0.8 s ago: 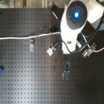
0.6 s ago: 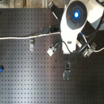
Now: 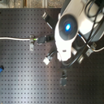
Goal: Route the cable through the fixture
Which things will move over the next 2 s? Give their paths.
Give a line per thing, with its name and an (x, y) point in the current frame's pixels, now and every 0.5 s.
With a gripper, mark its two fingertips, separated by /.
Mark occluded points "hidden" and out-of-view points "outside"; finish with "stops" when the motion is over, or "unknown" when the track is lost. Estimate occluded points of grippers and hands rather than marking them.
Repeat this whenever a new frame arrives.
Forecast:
white cable: (54, 38) (53, 38) (53, 35) (53, 33) (52, 32)
robot's right gripper: (61, 41)/(61, 40) (59, 43)/(59, 41) (57, 41)/(58, 40) (57, 39)/(57, 38) (54, 38)/(55, 37)

